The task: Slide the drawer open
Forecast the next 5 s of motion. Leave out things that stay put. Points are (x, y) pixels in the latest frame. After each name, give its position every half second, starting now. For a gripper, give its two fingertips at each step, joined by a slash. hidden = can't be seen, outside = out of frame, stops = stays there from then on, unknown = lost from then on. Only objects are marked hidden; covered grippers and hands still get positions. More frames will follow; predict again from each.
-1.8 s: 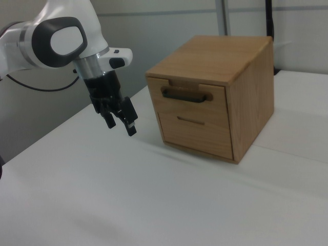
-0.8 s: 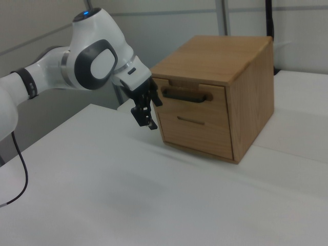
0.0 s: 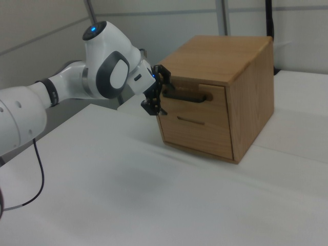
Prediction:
wooden drawer with black handle: (203, 88) (203, 89) (203, 89) (201, 91) (195, 98) (188, 106) (181, 114) (175, 121) (171, 126) (168, 130) (168, 130)
gripper: (165, 114)/(173, 91) (176, 112)/(181, 92) (182, 108)/(184, 100) (184, 107)/(185, 105) (176, 115)/(177, 113) (166, 126)/(166, 124) (156, 137)/(157, 135) (148, 147)/(148, 145) (140, 152)/(141, 150) (127, 153)/(134, 136) (125, 154)/(128, 129)

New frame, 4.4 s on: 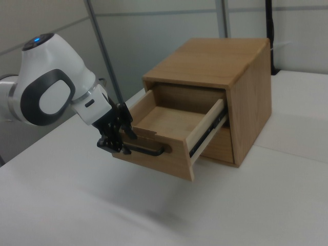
gripper: (129, 153)/(134, 138) (126, 153)/(132, 128) (115, 158)/(102, 144) (115, 156)/(92, 148) (116, 152)/(93, 145) (121, 151)/(98, 144) (122, 147)/(98, 140) (118, 150)/(95, 142) (118, 147)/(94, 140) (119, 143)/(95, 136) (119, 143)/(96, 136)

